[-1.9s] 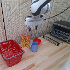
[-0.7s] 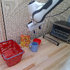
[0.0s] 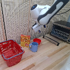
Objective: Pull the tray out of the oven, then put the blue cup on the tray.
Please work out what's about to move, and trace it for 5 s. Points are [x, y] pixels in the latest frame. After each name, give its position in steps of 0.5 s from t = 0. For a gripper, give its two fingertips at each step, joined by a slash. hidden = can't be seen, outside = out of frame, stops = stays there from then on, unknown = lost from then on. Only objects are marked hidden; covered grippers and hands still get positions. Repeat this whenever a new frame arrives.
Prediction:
gripper: [45, 27]/[41, 32] [47, 27]/[42, 31] [50, 27]/[46, 32] [53, 26]/[50, 31] [56, 26]/[53, 31] [58, 29]/[55, 33] [61, 31]/[58, 35] [63, 32]/[59, 36] [62, 32]/[60, 35] [62, 33]/[62, 33] [62, 32]/[62, 33]

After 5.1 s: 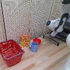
dark ribbed oven tray: [63, 31] [62, 32] [60, 32] [59, 33] stops
gripper: [61, 33]/[61, 33] [59, 33]/[59, 34] [56, 35]/[56, 35] [56, 35]/[55, 36] [56, 30]/[53, 33] [58, 26]/[54, 30] [56, 27]/[51, 30] [54, 30]/[49, 32] [51, 31]/[45, 33] [47, 31]/[41, 32] [44, 33]/[38, 34]

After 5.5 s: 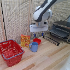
blue cup: [34, 47] [34, 47] [34, 47] [35, 47] [36, 48] [36, 47] [37, 40] [38, 32] [40, 26] [44, 24] [48, 22]
gripper: [42, 35]/[36, 36] [43, 39]/[37, 40] [44, 44]/[38, 45] [45, 46]/[39, 48] [43, 47]/[40, 48] [41, 46]/[41, 46] [41, 39]/[41, 39] [42, 30]/[42, 30] [43, 24]/[43, 24] [48, 23]/[47, 23] [53, 22]/[53, 22]

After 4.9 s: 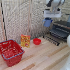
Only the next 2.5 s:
blue cup: [47, 22] [52, 23] [56, 26] [57, 28] [58, 29] [58, 30]
gripper: [52, 22]/[51, 22] [57, 23]/[57, 23] [61, 25]/[61, 25] [63, 28]/[62, 27] [63, 28]/[63, 28] [66, 25]/[61, 25]

